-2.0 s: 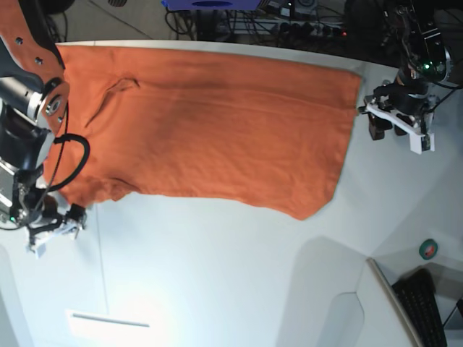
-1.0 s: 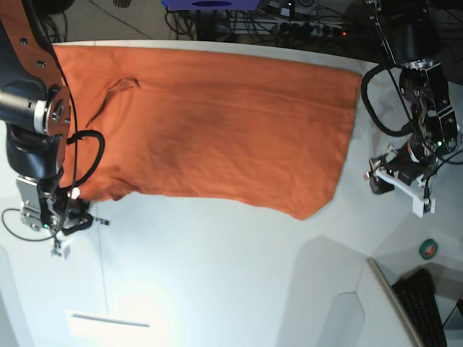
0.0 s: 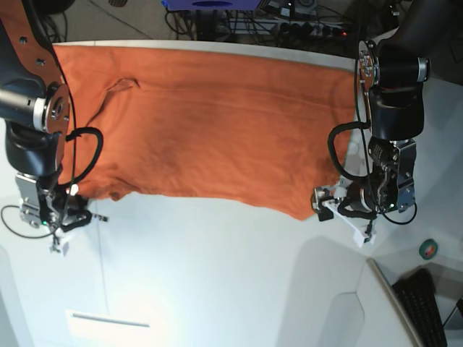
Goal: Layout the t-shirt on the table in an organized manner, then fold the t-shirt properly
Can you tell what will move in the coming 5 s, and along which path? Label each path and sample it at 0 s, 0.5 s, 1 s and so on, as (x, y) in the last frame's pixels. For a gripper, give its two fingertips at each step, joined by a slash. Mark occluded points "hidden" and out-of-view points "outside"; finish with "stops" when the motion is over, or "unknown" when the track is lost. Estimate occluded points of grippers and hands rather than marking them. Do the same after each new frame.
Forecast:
orange t-shirt: (197, 128) (198, 128) (199, 126) (201, 123) (203, 117) (204, 114) (204, 114) (204, 114) (204, 114) (204, 114) (206, 123)
robot's left gripper: (346, 199)/(314, 206) (328, 195)/(318, 197) (324, 195)/(323, 195) (331, 180)/(330, 179) (333, 161)/(332, 161) (346, 147)/(326, 145) (402, 175)/(371, 177) (363, 167)/(337, 170) (354, 169)/(328, 172) (339, 171)/(326, 172) (339, 197)/(338, 197)
robot's right gripper: (80, 216)/(80, 215) (81, 215)/(81, 215) (81, 212)/(80, 212) (73, 217)/(72, 217) (71, 176)/(71, 176) (76, 171)/(75, 171) (75, 174)/(74, 174) (74, 175)/(73, 175) (74, 174)/(73, 174) (74, 174)/(74, 174) (72, 200)/(71, 200)

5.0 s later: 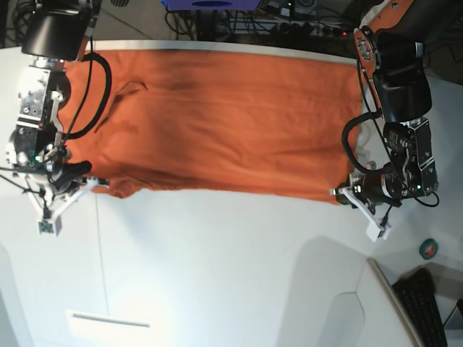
orange t-shirt: (206, 123) (207, 124) (208, 124) (208, 123) (207, 114) (208, 107) (209, 102) (207, 99) (207, 96) (208, 93) (208, 92)
robot's left gripper: (339, 197)/(338, 197) (329, 209)/(328, 208) (340, 206)/(339, 206) (328, 195)/(326, 195) (343, 176)/(342, 176) (354, 174)/(353, 173) (358, 150)/(357, 149) (353, 127)/(352, 126) (362, 118)/(361, 117) (357, 114)/(356, 113) (363, 122)/(349, 109)
robot's right gripper: (72, 200)/(71, 200) (73, 217)/(73, 217) (70, 209)/(69, 208) (72, 184)/(72, 184) (69, 155)/(68, 155) (70, 142)/(70, 142) (70, 129)/(70, 129) (80, 107)/(80, 107) (81, 103)/(80, 103) (82, 101)/(81, 101) (95, 100)/(65, 97)

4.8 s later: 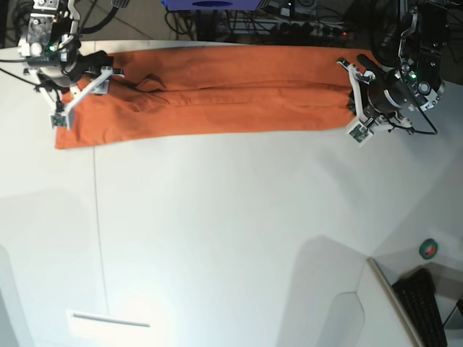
orange t-shirt: (208, 92) (208, 92) (208, 92) (197, 122) (192, 132) stops
robot's left gripper: (355, 110)/(351, 105) (380, 122)/(360, 107) (346, 96)/(346, 96) (320, 135)/(320, 135) (319, 161)/(319, 161) (334, 163)/(334, 163) (357, 172)/(357, 172) (399, 150)/(377, 152) (366, 151)/(343, 155) (349, 155)/(327, 161) (341, 154)/(330, 157)
robot's right gripper: (97, 95)/(69, 92) (79, 113)/(73, 112) (93, 108)/(93, 108) (72, 128)/(71, 128) (68, 125)/(67, 125) (61, 132)/(60, 132) (61, 130)/(61, 130) (61, 130)/(60, 130) (47, 146)/(46, 146) (43, 147)/(42, 147) (43, 147)/(42, 147)

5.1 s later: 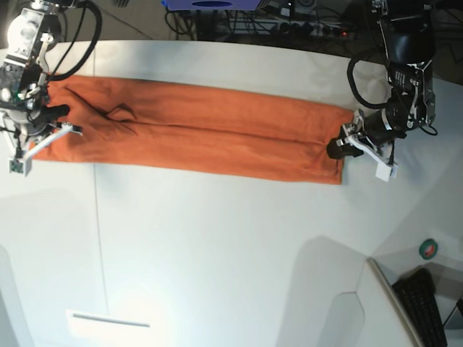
orange t-shirt: (191, 130) (195, 132) (221, 138) (197, 132) (193, 131) (190, 131) stops
robot's left gripper: (339, 154)/(330, 156) (346, 158)/(344, 158) (369, 180)/(366, 180) (283, 160)/(280, 159) (256, 156)/(253, 155) (246, 152)/(243, 151) (241, 151)/(238, 149) (242, 148)/(239, 147) (241, 149)/(238, 148) (237, 151)/(207, 136) (273, 168)/(272, 168)

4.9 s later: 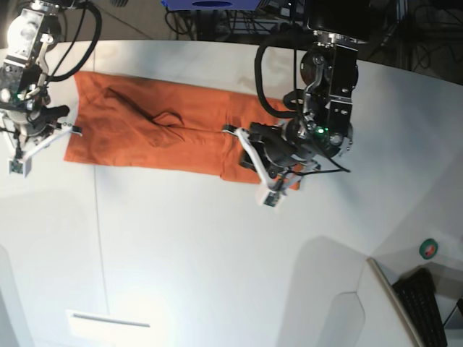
orange t-shirt: (188, 131) (188, 131) (188, 130) (188, 130) (188, 130) (188, 130) (188, 130) (189, 129) (173, 133) (171, 138) (186, 141)
robot's left gripper: (250, 164)/(241, 160) (296, 134)/(296, 134) (299, 127)/(299, 127) (305, 114)/(305, 114) (373, 146)/(373, 146) (342, 138)/(342, 138) (321, 138)/(321, 138) (301, 138)/(301, 138) (280, 138)/(280, 138) (255, 144)/(255, 144) (255, 145)/(255, 145)
robot's right gripper: (43, 148)/(42, 147) (51, 154)/(50, 154) (51, 154)/(50, 154) (56, 146)/(49, 143) (84, 136)/(68, 123) (92, 130)/(77, 117) (100, 131)/(86, 119) (95, 121)/(92, 119) (73, 130)/(71, 129) (98, 150)/(95, 150) (140, 162)/(137, 163)

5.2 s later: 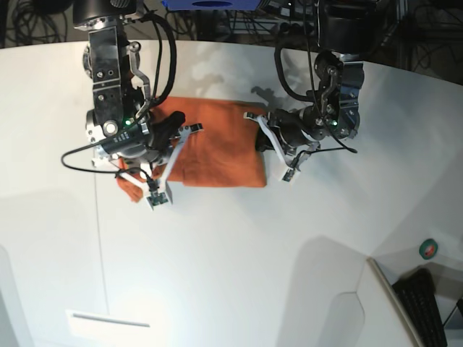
orange t-shirt: (194, 142) (200, 142) (205, 142) (207, 142) (208, 143) stops
robot's left gripper: (255, 145)/(255, 145) (255, 145)/(255, 145) (254, 145)/(254, 145) (255, 144)/(255, 144) (265, 145)/(265, 145) (267, 143)/(267, 143) (321, 139)/(321, 139) (394, 120)/(394, 120) (435, 113)/(435, 113) (424, 112)/(423, 112) (423, 114)/(423, 114)
robot's right gripper: (163, 164)/(160, 165) (205, 168)/(202, 169) (224, 160)/(221, 161) (240, 159)/(237, 159) (238, 161)/(235, 161) (240, 168)/(237, 168) (240, 162)/(237, 162) (255, 162)/(225, 164) (247, 170)/(246, 171) (219, 178)/(218, 178) (251, 166)/(250, 166)

